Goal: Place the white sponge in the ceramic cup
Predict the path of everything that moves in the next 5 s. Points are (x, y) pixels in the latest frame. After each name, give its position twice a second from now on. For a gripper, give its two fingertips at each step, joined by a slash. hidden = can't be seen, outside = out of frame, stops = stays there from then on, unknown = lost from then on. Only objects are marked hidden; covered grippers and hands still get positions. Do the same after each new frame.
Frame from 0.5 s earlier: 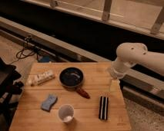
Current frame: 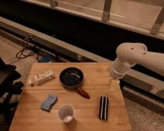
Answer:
robot's right gripper: (110, 91)/(105, 74) (110, 91)/(105, 74) (110, 91)/(106, 74) (110, 91)/(105, 73) (99, 88)/(95, 71) (93, 88)/(89, 71) (90, 88)/(86, 71) (87, 89)/(82, 72) (80, 90)/(75, 72) (78, 88)/(70, 71) (72, 90)/(55, 79)

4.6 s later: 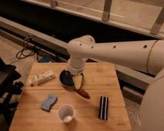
robot's right gripper: (77, 88)/(67, 72) (70, 90)/(53, 79) (63, 93)/(46, 81) (60, 94)/(43, 83) (58, 95)/(42, 84) (57, 96)/(41, 85) (56, 97)/(40, 88) (56, 100)/(40, 91) (56, 101)/(40, 92) (55, 102)/(39, 94) (53, 104)/(38, 97)

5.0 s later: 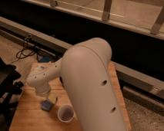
blue-grey sponge: (49, 103) (49, 102) (48, 100) (48, 99) (47, 98) (47, 97) (47, 96) (46, 95) (46, 94) (45, 92) (45, 91)
robot's right gripper: (53, 104)/(38, 97) (53, 103)/(38, 96) (53, 102)/(38, 96) (53, 101)/(38, 95) (53, 102)/(38, 95) (55, 107)/(41, 99) (54, 107)/(44, 102) (51, 105)/(45, 102) (50, 103)/(48, 102) (47, 99)/(45, 99) (46, 93)/(44, 93)

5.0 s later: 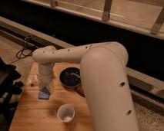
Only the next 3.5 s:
blue-grey sponge: (45, 91) (48, 93) (52, 94) (56, 95) (59, 97) (63, 98) (66, 100) (69, 101)
robot's right gripper: (46, 93)/(44, 93) (55, 91)/(53, 90) (62, 92)/(61, 92) (65, 95)/(63, 95) (68, 97)/(66, 96) (70, 100)/(68, 99) (77, 103)/(66, 98) (75, 104)/(67, 99)

